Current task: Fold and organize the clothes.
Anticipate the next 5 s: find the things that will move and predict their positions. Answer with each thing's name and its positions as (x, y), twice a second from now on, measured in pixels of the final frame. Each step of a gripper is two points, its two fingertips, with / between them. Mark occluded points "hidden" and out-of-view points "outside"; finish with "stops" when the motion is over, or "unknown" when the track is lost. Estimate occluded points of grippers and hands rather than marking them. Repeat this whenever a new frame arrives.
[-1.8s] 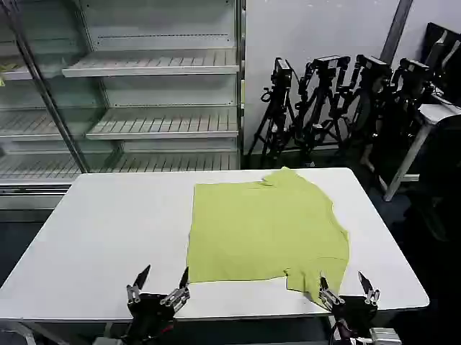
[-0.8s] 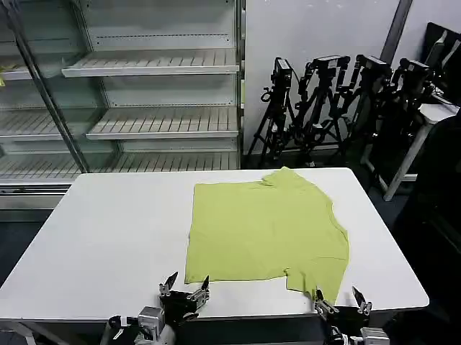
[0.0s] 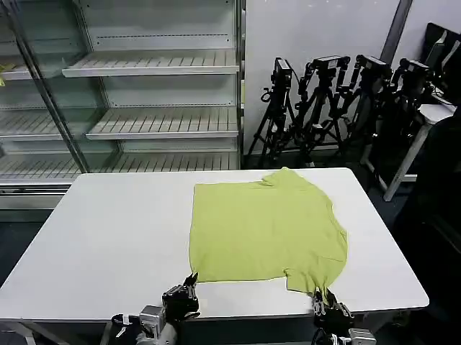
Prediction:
lime green T-shirt: (268, 232) (265, 231) (262, 231) (259, 230) (257, 229) (256, 226) (258, 226) (259, 226) (259, 226) (260, 228) (261, 233)
robot's left gripper: (194, 271)/(195, 271) (184, 265)/(185, 265) (171, 260)/(172, 260) (176, 255)/(177, 255) (186, 245)/(187, 246) (188, 229)/(189, 229) (176, 223)/(201, 228) (170, 231)/(195, 234) (184, 245)/(187, 245) (185, 248)/(186, 248) (184, 249)/(186, 250)
robot's right gripper: (320, 289)/(320, 289) (324, 283)/(324, 283) (329, 264)/(329, 264) (324, 243)/(324, 243) (319, 227)/(319, 227) (314, 222)/(314, 222) (292, 230)/(317, 227) (305, 236)/(332, 234) (324, 249)/(351, 249) (333, 255)/(333, 255) (336, 259)/(336, 259)

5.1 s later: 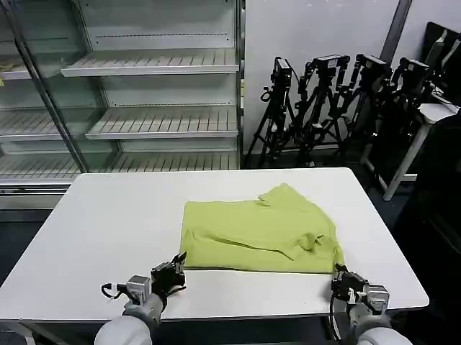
lime green T-shirt: (261, 234) (261, 246) (260, 258) (260, 261) (260, 261) (260, 261) (260, 261) (260, 261) (259, 261) (254, 257) (251, 258)
robot's left gripper: (183, 250)/(185, 251) (166, 273)/(187, 275) (154, 280)/(183, 285) (148, 262)/(178, 266) (154, 233)/(180, 236) (164, 216)/(188, 218) (171, 218)/(193, 219) (184, 223)/(185, 223) (185, 220)/(186, 220) (178, 214)/(178, 214) (174, 218)/(175, 218)
robot's right gripper: (337, 261)/(337, 261) (329, 280)/(357, 278) (335, 272)/(366, 269) (323, 238)/(351, 234) (292, 207)/(316, 204) (276, 199)/(298, 195) (272, 200)/(292, 198) (283, 202)/(283, 202) (284, 201)/(284, 201) (287, 192)/(287, 192) (295, 194)/(295, 194)

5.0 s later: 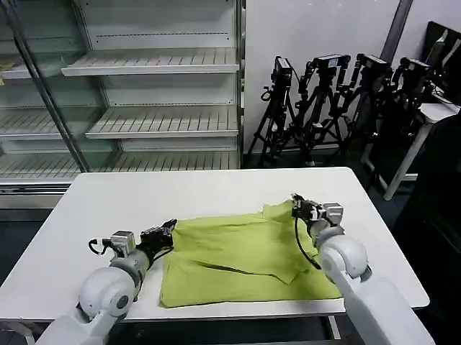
lime green T-shirt: (251, 258) (253, 263) (254, 267) (255, 272) (255, 272) (255, 272) (257, 272) (217, 268) (197, 262) (203, 258) (220, 258)
robot's left gripper: (174, 218)/(175, 218) (175, 229)/(176, 229) (177, 245)/(177, 246) (166, 245)/(191, 252) (164, 249)/(190, 252) (180, 259)/(181, 259) (184, 261)/(185, 261) (160, 254)/(161, 254) (113, 233)/(114, 233) (151, 219)/(152, 219) (209, 222)/(209, 221)
robot's right gripper: (295, 194)/(295, 194) (308, 211)/(308, 211) (310, 231)/(310, 231) (296, 237)/(321, 234) (305, 238)/(331, 236) (310, 244)/(336, 243) (316, 246)/(343, 246) (320, 247)/(348, 248) (324, 248)/(352, 249) (329, 251)/(358, 252) (333, 252)/(361, 254)

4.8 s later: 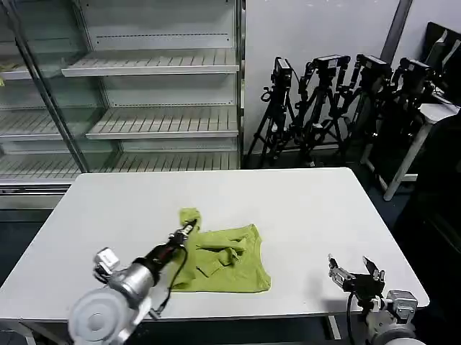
lime green T-shirt: (218, 257) (223, 259) (227, 260) (227, 260) (227, 260) (227, 260) (227, 260) (213, 259) (150, 250) (86, 232) (129, 245)
robot's left gripper: (186, 219)/(187, 218) (223, 231)/(239, 220) (226, 233)/(243, 225) (187, 241)/(205, 233) (175, 251)/(193, 242) (190, 251)/(197, 246) (195, 249)/(195, 249) (191, 241)/(191, 241) (130, 232)/(130, 232) (80, 194)/(81, 194) (160, 228)/(162, 228)
robot's right gripper: (332, 253)/(360, 254) (334, 247)/(362, 249) (331, 242)/(359, 244) (327, 239)/(354, 242) (327, 239)/(355, 241) (327, 240)/(355, 243) (327, 241)/(355, 244) (327, 241)/(355, 243) (321, 236)/(349, 239) (322, 233)/(350, 236) (329, 238)/(358, 241)

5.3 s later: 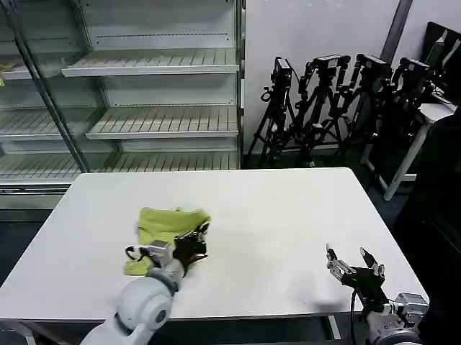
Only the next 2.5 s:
lime green T-shirt: (167, 242) (194, 236) stops
robot's left gripper: (198, 224)/(199, 224) (223, 210)/(247, 216) (224, 200)/(249, 206) (154, 211)/(182, 212) (116, 228)/(147, 227) (108, 235)/(141, 234)
robot's right gripper: (329, 243)/(358, 245) (331, 242)/(359, 244) (327, 236)/(356, 237) (319, 226)/(350, 225) (306, 226)/(336, 224) (304, 221)/(336, 219)

